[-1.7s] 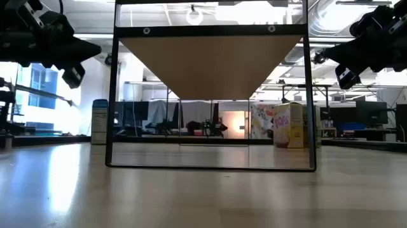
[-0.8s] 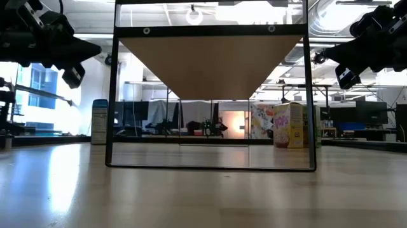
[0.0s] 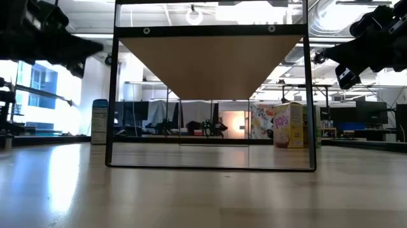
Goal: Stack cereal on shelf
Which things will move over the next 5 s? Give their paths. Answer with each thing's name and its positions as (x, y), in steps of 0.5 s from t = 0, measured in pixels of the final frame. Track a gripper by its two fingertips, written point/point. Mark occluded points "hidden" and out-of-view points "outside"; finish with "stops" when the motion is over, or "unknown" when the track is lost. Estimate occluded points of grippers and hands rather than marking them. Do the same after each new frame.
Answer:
blue cereal box: (100, 122) (100, 122) (100, 122) (100, 122) (100, 122) (100, 122) (100, 122) (120, 89) (136, 62) hidden hidden
robot's left gripper: (104, 43)/(104, 43) outside (102, 52)/(113, 44) (106, 76)/(124, 72) (96, 93)/(116, 91) (95, 115)/(116, 112) (95, 124)/(115, 121) (109, 116)/(120, 114) (150, 45)/(157, 39) (184, 42)/(192, 35) (189, 61)/(198, 56)

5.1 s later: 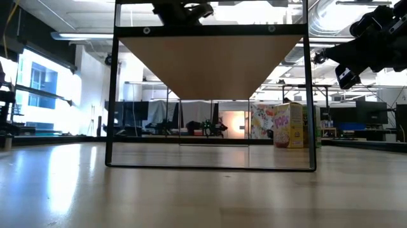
robot's left gripper: (189, 62)/(198, 57) (185, 64)/(198, 58) (184, 57)/(197, 49) (176, 32)/(187, 22) (166, 50)/(167, 50) (180, 67)/(180, 67) (185, 66)/(185, 66) (182, 66)/(182, 66) (171, 47)/(171, 47) (166, 23)/(166, 23) (162, 18)/(162, 18)
robot's right gripper: (326, 52)/(326, 52) (326, 52)/(326, 52) (327, 51)/(326, 52) (326, 52)/(326, 52) (326, 52)/(326, 52) (326, 52)/(326, 52) (327, 52)/(326, 52) (326, 52)/(326, 52) (326, 52)/(326, 52) (316, 37)/(316, 37) (322, 25)/(321, 30)

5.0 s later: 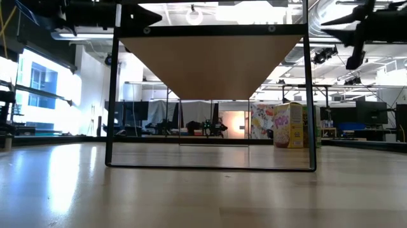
green Apple Jacks cereal box: (310, 127) (310, 127) (310, 127) (310, 127) (310, 127) (311, 126) (312, 113) (301, 61) (274, 35) (248, 9) (249, 15)
robot's right gripper: (322, 25)/(321, 30) (291, 58)/(309, 73) (296, 89)/(315, 93) (301, 108)/(315, 109) (301, 121)/(313, 121) (304, 121)/(312, 121) (311, 111)/(316, 111) (298, 47)/(304, 49) outside (260, 0)/(259, 13) (259, 15)/(257, 27)

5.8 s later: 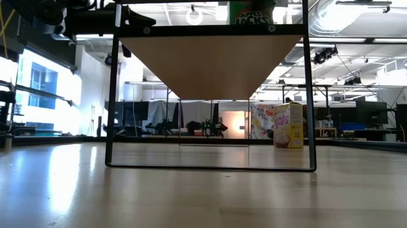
robot's right gripper: (255, 10)/(252, 28) outside/(254, 14) outside outside (279, 34)/(279, 35) (269, 33)/(269, 33) (263, 43)/(263, 43) (260, 48)/(260, 48) (267, 59)/(267, 59) (263, 41)/(263, 41) (256, 40)/(256, 40)

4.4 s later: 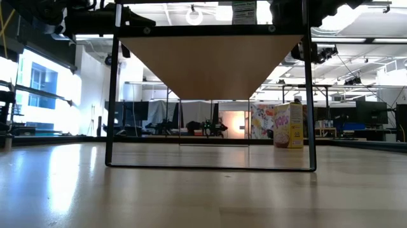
robot's left gripper: (156, 23)/(156, 23) (156, 23)/(156, 23) (156, 23)/(156, 23) (155, 24)/(155, 24) (155, 25)/(155, 25) (155, 29)/(155, 29) (156, 36)/(156, 36) (170, 60)/(170, 60) (175, 63)/(175, 63) (158, 39)/(158, 39) (155, 31)/(155, 31)
robot's right gripper: (266, 39)/(266, 39) (257, 39)/(257, 39) (261, 47)/(261, 47) (242, 43)/(242, 43) (217, 62)/(217, 62) (208, 62)/(208, 62) (207, 61)/(207, 61) (207, 60)/(207, 60) (207, 60)/(207, 60) (248, 63)/(248, 63) (278, 70)/(278, 70)

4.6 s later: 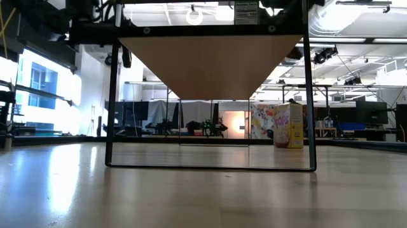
robot's right gripper: (258, 64)/(258, 64) (282, 71)/(282, 71) (283, 65)/(289, 71) (273, 54)/(283, 67) (278, 47)/(289, 61) outside/(399, 7) outside outside outside outside outside

